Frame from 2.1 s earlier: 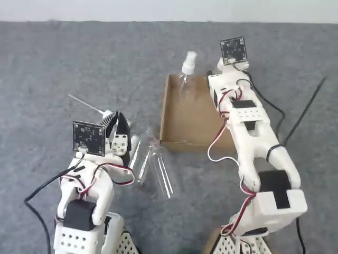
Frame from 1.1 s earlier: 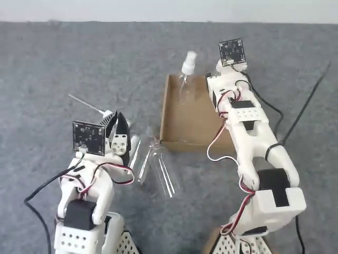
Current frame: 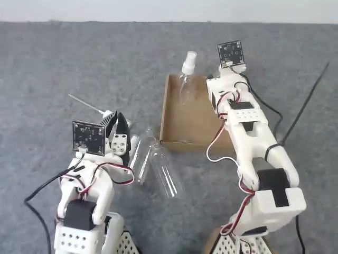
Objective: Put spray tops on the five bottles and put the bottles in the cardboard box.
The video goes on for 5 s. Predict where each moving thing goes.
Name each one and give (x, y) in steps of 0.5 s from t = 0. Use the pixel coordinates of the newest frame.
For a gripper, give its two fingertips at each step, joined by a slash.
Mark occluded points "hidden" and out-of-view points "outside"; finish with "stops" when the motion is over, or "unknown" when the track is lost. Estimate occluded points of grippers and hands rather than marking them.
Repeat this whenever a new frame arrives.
left gripper: (117, 111)/(120, 112) (117, 111)/(120, 112) (117, 112)/(120, 113) (117, 112)/(120, 113) (113, 110)/(117, 111) (92, 101)/(99, 101) (84, 107)/(101, 109) (97, 118)/(114, 121) (111, 123)/(129, 129) (111, 124)/(128, 130) (114, 126)/(126, 131)
right gripper: (210, 76)/(236, 81) (212, 74)/(237, 80) (214, 62)/(241, 67) (234, 81)/(262, 83) (273, 111)/(299, 116) (262, 129)/(287, 137) (260, 149)/(286, 155) (279, 160)/(301, 161) (283, 166)/(305, 162) stops

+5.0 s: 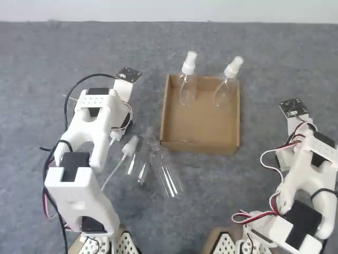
clear plastic bottle: hidden hidden hidden hidden (300, 174) hidden hidden (165, 146) (158, 149) (147, 155) (146, 151)
white spray top with tube: (110, 145) (110, 145) (102, 139) hidden hidden hidden hidden (77, 98) (80, 91) (86, 79) (95, 91)
left gripper: (114, 126)/(126, 131) (115, 126)/(126, 131) (108, 116)/(118, 120) (107, 118)/(118, 121) (109, 126)/(120, 128) (106, 122)/(117, 124) (88, 104)/(103, 103) (70, 85)/(89, 82) (62, 69)/(83, 64) (62, 55)/(82, 48) (74, 67)/(93, 61)
right gripper: (283, 166)/(305, 162) (283, 166)/(305, 162) (283, 166)/(305, 162) (283, 167)/(305, 164) (280, 163)/(303, 160) (266, 164)/(288, 161) (217, 156)/(239, 147) (168, 147)/(190, 134) (139, 149)/(160, 131) (122, 158)/(142, 137) (124, 152)/(144, 131)

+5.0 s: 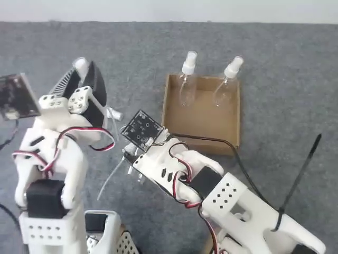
clear plastic bottle: (146, 151) (146, 151) (146, 151) (146, 151) (147, 151) (148, 150) (148, 151) (151, 143) (154, 132) (156, 121) (166, 108)
white spray top with tube: (95, 91) (90, 85) (102, 92) (113, 106) (124, 121) (136, 137) (135, 138) (137, 126) (143, 113) (149, 99) (162, 87)
left gripper: (74, 67)/(93, 61) (69, 62)/(88, 55) (83, 71)/(101, 64) (91, 78)/(110, 74) (98, 85)/(117, 83) (104, 92)/(125, 93) (100, 94)/(120, 95) (91, 88)/(114, 89) (105, 101)/(132, 109) (120, 113)/(149, 128) (128, 120)/(156, 134)
right gripper: (124, 152)/(144, 131) (124, 152)/(144, 131) (124, 152)/(144, 131) (123, 151)/(143, 130) (123, 149)/(142, 128) (123, 148)/(142, 125) (124, 149)/(142, 127) (129, 142)/(148, 121) (133, 129)/(155, 112) (137, 116)/(161, 102) (147, 101)/(174, 92)

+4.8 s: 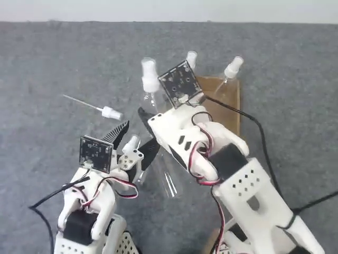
clear plastic bottle: (158, 114) (177, 101) (182, 102) (183, 103) (183, 105) (183, 106) (184, 107) (185, 107) (186, 107) stops
white spray top with tube: (153, 91) (176, 81) (181, 85) (183, 88) (183, 90) (184, 91) (185, 93) (186, 93) (187, 94) (188, 95) (189, 96)
left gripper: (129, 121)/(160, 139) (126, 120)/(149, 126) (111, 116)/(118, 117) (108, 115)/(112, 115) stops
right gripper: (140, 108)/(165, 97) (157, 92)/(186, 84) (166, 93)/(192, 87) (170, 99)/(194, 93) (172, 103)/(195, 96) (171, 102)/(197, 95) (171, 100)/(198, 95) (173, 100)/(199, 95) (174, 100)/(200, 95) stops

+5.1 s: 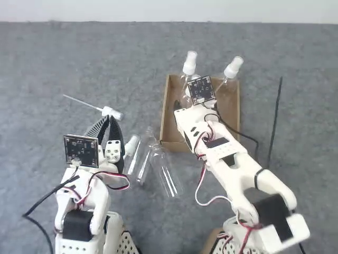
clear plastic bottle: (166, 170) (166, 170) (166, 170) (166, 171) (165, 171) (165, 171) (203, 159) (251, 144) (285, 153) (296, 160) (297, 161)
left gripper: (109, 115)/(112, 115) (98, 115)/(101, 115) (87, 115)/(90, 115) (80, 114)/(84, 114) (80, 113)/(83, 113) (79, 112)/(83, 112) (90, 119)/(98, 121) (102, 126)/(116, 132) (118, 137)/(134, 143) (121, 141)/(132, 146) (111, 128)/(121, 132)
right gripper: (176, 101)/(202, 95) (166, 126)/(192, 118) (156, 151)/(182, 140) (151, 168)/(176, 155) (152, 172)/(175, 161) (153, 177)/(175, 166) (194, 171)/(216, 157) (244, 161)/(267, 145) (277, 169)/(300, 159) (285, 172)/(307, 167) (285, 173)/(308, 168)

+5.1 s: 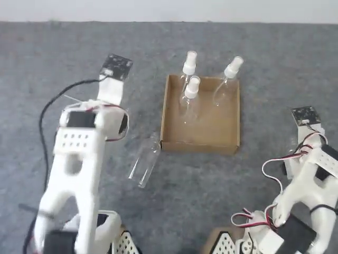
white spray top with tube: hidden hidden hidden hidden hidden hidden (80, 133) (78, 114) (98, 107) stops
left gripper: (108, 125)/(119, 129) (108, 126)/(119, 129) (108, 127)/(119, 129) (108, 128)/(119, 130) (107, 126)/(119, 128) (106, 122)/(118, 124) (76, 104)/(93, 104) (58, 82)/(76, 79) (83, 75)/(99, 74) stops
right gripper: (285, 173)/(308, 168) (282, 164)/(304, 162) (279, 156)/(301, 155) (277, 148)/(297, 148) (274, 152)/(294, 152) (279, 135)/(302, 132) (186, 150)/(209, 134) (142, 165)/(159, 146) (136, 171)/(152, 150) stops

